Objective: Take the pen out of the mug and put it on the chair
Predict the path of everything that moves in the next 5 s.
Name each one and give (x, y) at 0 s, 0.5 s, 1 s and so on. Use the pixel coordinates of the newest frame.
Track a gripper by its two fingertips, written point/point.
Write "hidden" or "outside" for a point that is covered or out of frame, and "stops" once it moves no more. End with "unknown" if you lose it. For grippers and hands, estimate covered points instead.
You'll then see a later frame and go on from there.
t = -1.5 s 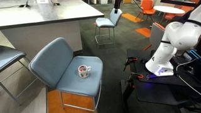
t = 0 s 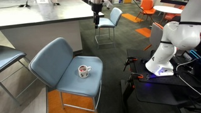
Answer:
gripper: (94, 23)/(96, 28) (83, 36)/(88, 41) (80, 50)/(87, 53) (80, 55)/(86, 58) (80, 57)/(87, 60) (79, 63)/(86, 66) (80, 67)/(87, 70) (81, 67)/(85, 69) (81, 69)/(84, 71) (80, 69)/(83, 71) (80, 70)/(81, 70)

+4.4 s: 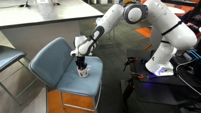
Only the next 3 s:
red pen: (82, 70) (82, 70) (84, 66) (86, 61) (87, 57) (85, 60) (83, 62)
gripper: (80, 69)/(83, 71) (80, 70)/(81, 70) (81, 69)/(83, 70) (82, 63)/(83, 63) (86, 56)/(86, 57) (86, 59)/(86, 60) (81, 61)/(81, 61)

